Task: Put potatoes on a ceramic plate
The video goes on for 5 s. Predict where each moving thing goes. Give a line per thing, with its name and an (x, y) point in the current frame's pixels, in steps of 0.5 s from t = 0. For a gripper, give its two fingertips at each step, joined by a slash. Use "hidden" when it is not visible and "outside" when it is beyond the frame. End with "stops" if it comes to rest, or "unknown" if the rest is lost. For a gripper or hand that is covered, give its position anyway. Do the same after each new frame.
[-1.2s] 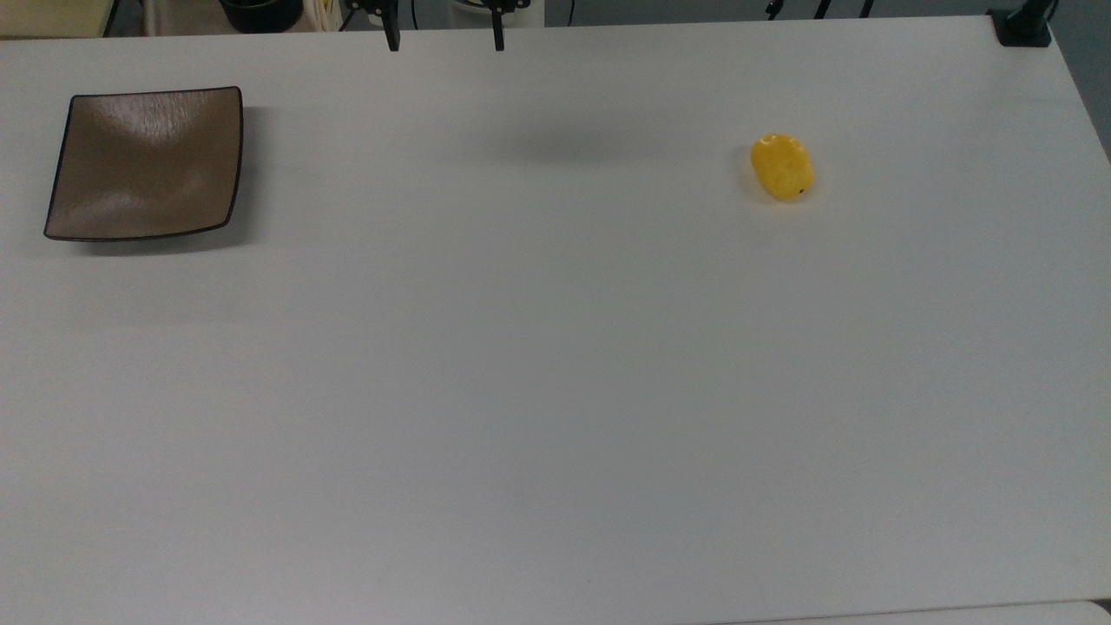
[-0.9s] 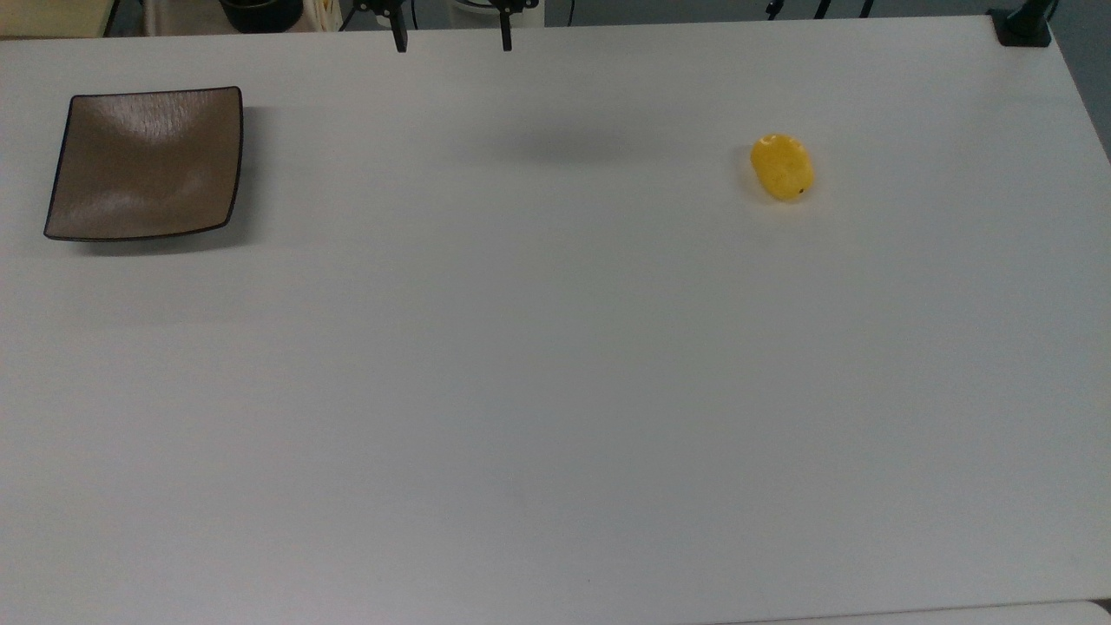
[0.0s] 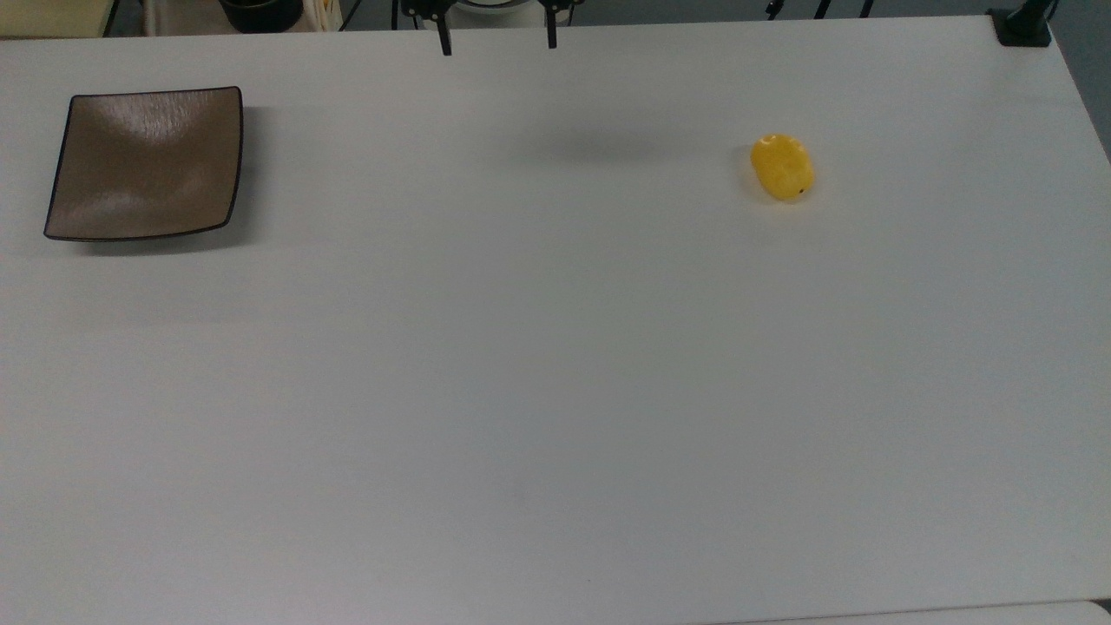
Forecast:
yellow potato: (783, 167) (783, 167) (783, 167) (783, 167) (783, 167) (783, 167) (784, 167) (785, 166) (781, 155) (741, 80) (606, 19)
black two-finger gripper: (448, 54)/(552, 47) (559, 63)/(653, 38) (648, 68)/(734, 38) (741, 85)/(825, 60) (766, 126)/(843, 108) (760, 164)/(831, 150) (752, 179)/(815, 163) (757, 180)/(811, 162) (752, 169)/(807, 152) (706, 91)/(771, 78) (569, 32)/(641, 25)

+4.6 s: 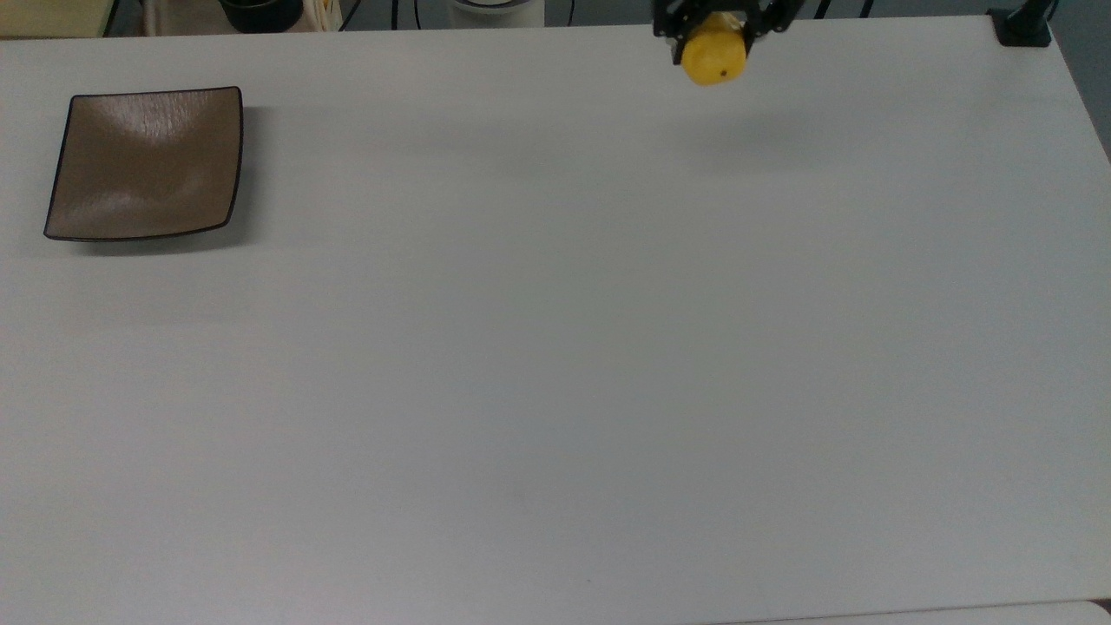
yellow potato: (713, 49) (569, 8) (430, 10) (252, 47) (179, 113) (174, 146) (167, 173) stops
black two-finger gripper: (677, 62)/(746, 50) (532, 22)/(605, 17) (393, 21)/(470, 21) (216, 52)/(293, 64) (144, 113)/(217, 125) (141, 147)/(209, 156) (136, 175)/(200, 181) (122, 176)/(202, 175) (113, 147)/(203, 147) outside outside

